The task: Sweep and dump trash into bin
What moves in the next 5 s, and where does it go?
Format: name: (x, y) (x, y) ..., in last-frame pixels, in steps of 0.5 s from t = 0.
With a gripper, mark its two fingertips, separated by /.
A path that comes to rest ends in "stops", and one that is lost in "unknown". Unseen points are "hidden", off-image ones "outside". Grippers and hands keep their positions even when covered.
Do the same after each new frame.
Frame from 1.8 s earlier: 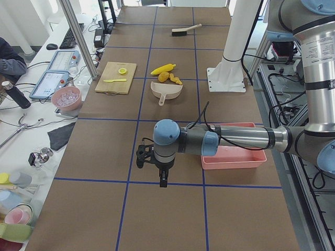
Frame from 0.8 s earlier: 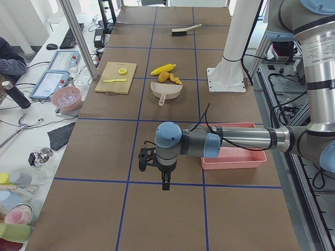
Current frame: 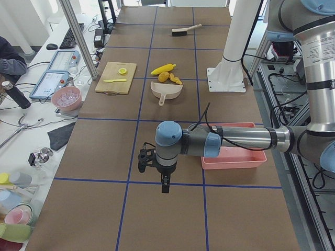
robot's left gripper: (165, 190)/(165, 171) (164, 190)/(165, 171) (165, 190)/(166, 171) (166, 187)/(167, 168) (165, 185)/(166, 166) (165, 184)/(166, 165) (169, 184)/(169, 166) (173, 183)/(173, 163) (173, 181)/(173, 162) (172, 183)/(172, 164) (172, 187)/(172, 168)
robot's right gripper: (166, 6)/(166, 2) (167, 6)/(168, 3) (173, 13)/(173, 9) (183, 18)/(181, 14) (188, 21)/(186, 17) (191, 25)/(188, 21) (195, 28)/(192, 24) (196, 29)/(193, 25) (195, 30)/(193, 25) (195, 31)/(193, 27) (196, 32)/(195, 29)

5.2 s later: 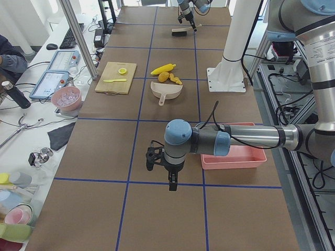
beige hand brush with black bristles: (184, 30) (182, 28) (173, 25) (164, 23) (161, 31) (159, 38) (158, 45) (162, 50) (166, 55) (164, 60) (164, 64)
robot's left gripper: (171, 188)/(172, 169) (171, 188)/(171, 169) (172, 189)/(172, 170) (160, 170)/(164, 153) (144, 135)/(155, 125) (146, 112)/(159, 104) (156, 94)/(169, 89) (159, 90)/(172, 88) (157, 94)/(171, 94) (155, 98)/(168, 98) (153, 100)/(166, 100)
robot's right gripper: (197, 32)/(196, 30) (196, 31)/(196, 30) (189, 27)/(188, 26) (176, 29)/(176, 28) (171, 38)/(171, 37) (171, 43)/(171, 42) (172, 46)/(173, 45) (177, 51)/(177, 50) (182, 56)/(182, 55) (181, 61)/(181, 60) (178, 66)/(178, 65)

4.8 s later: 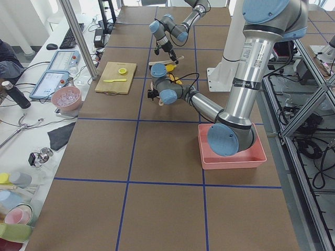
beige hand brush with black bristles: (163, 63) (166, 64) (170, 65) (172, 67) (174, 70) (175, 71) (175, 71) (174, 72) (173, 71) (171, 71) (173, 74)
yellow corn cob: (164, 70) (166, 72) (168, 74) (168, 75) (168, 77) (169, 79) (169, 81) (169, 83) stops
robot's right gripper: (179, 65)/(179, 63) (179, 68)/(179, 66) (185, 65)/(184, 64) (191, 67)/(190, 66) (190, 70)/(189, 69) (190, 73)/(189, 72) (191, 74)/(191, 73) (191, 73)/(191, 72) (191, 69)/(190, 68) (187, 73)/(187, 72) (187, 78)/(186, 77)

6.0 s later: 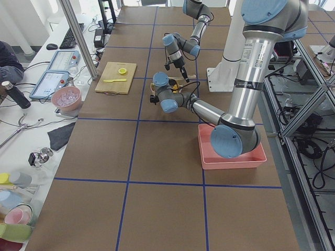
beige hand brush with black bristles: (176, 81) (176, 75) (176, 70) (176, 63) (174, 52) (174, 42) (174, 36) (175, 33) (177, 34) (180, 35) (182, 36)
beige dustpan: (166, 90) (166, 90) (166, 90) (165, 89) (163, 88) (161, 85) (161, 85) (166, 90) (176, 101) (186, 112) (198, 123)
yellow corn cob: (165, 85) (165, 85) (164, 85) (163, 84) (161, 82) (159, 79) (158, 77) (161, 83) (171, 95) (181, 108) (193, 121)
brown potato: (157, 87) (157, 87) (157, 87) (157, 87) (156, 86) (154, 85) (155, 85) (160, 92) (170, 105) (181, 118) (194, 130)
tan ginger root: (176, 87) (175, 87) (174, 86) (173, 86) (172, 83) (170, 81) (169, 80) (174, 82) (183, 93) (194, 104) (205, 114)
robot's left gripper: (156, 104)/(168, 104) (156, 103)/(169, 104) (157, 103)/(168, 104) (161, 104)/(165, 104) (160, 102)/(165, 102) (159, 100)/(163, 100) (159, 99)/(164, 99) (168, 109)/(174, 108) (178, 121)/(183, 120) (192, 136)/(198, 134) (215, 152)/(220, 149)
robot's right gripper: (190, 83)/(189, 82) (191, 80)/(191, 79) (193, 75)/(193, 74) (193, 66)/(193, 65) (190, 53)/(190, 52) (190, 48)/(190, 47) (189, 38)/(189, 37) (190, 35)/(190, 34) (192, 35)/(192, 34) (195, 34)/(195, 34) (196, 35)/(196, 34)

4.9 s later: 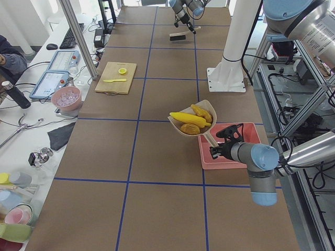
beige dustpan: (194, 121) (215, 130) (234, 138) (238, 141) (241, 143) (241, 146) (241, 149) (242, 151) (244, 152) (243, 146) (239, 136)
yellow corn cob: (189, 119) (209, 129) (227, 138) (232, 140) (235, 142) (235, 144) (235, 145) (233, 145) (228, 141) stops
brown potato: (190, 129) (211, 139) (230, 149) (234, 150) (237, 151) (236, 152) (235, 152) (230, 151) (220, 148) (216, 148) (217, 152)
tan ginger root: (202, 113) (221, 122) (239, 130) (243, 133) (247, 135) (246, 137) (245, 139) (243, 139) (237, 137) hidden hidden
robot's left gripper: (211, 148)/(216, 146) (238, 162)/(243, 158) (256, 166)/(261, 162) (259, 166)/(264, 162) (266, 169)/(272, 165) (266, 166)/(272, 163) (261, 166)/(267, 163) (260, 169)/(266, 167) (260, 167)/(267, 165) (260, 166)/(267, 164) (254, 155)/(261, 153)
robot's right gripper: (196, 35)/(196, 34) (196, 36)/(196, 35) (195, 38)/(195, 37) (195, 38)/(194, 36) (194, 38)/(193, 34) (190, 35)/(190, 32) (176, 26)/(177, 23) (166, 18)/(166, 12) (162, 11)/(163, 5) (159, 8)/(161, 3) (161, 9)/(164, 6)

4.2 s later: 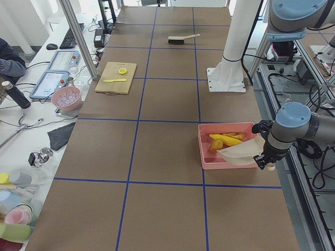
beige dustpan: (244, 152) (241, 141) (236, 131) (215, 120) (194, 109) (174, 98) (167, 94) (160, 90) (157, 87) (160, 87) (162, 86)
brown potato: (216, 146) (217, 150) (218, 154) stops
robot's left gripper: (261, 168)/(268, 166) (258, 162)/(265, 160) (250, 149)/(257, 148) (228, 140)/(235, 138) (203, 128)/(209, 127) (178, 115)/(184, 115) (158, 104)/(164, 104) (151, 102)/(156, 103) (153, 101)/(158, 101) (156, 99)/(161, 100) (157, 99)/(161, 100)
robot's right gripper: (160, 9)/(162, 3) (160, 9)/(162, 5) (162, 9)/(164, 6) (163, 9)/(166, 6) (163, 9)/(166, 6) (163, 9)/(166, 6) (163, 10)/(165, 6) (162, 10)/(164, 6) (163, 10)/(164, 6) (165, 10)/(166, 6) (168, 10)/(168, 6)

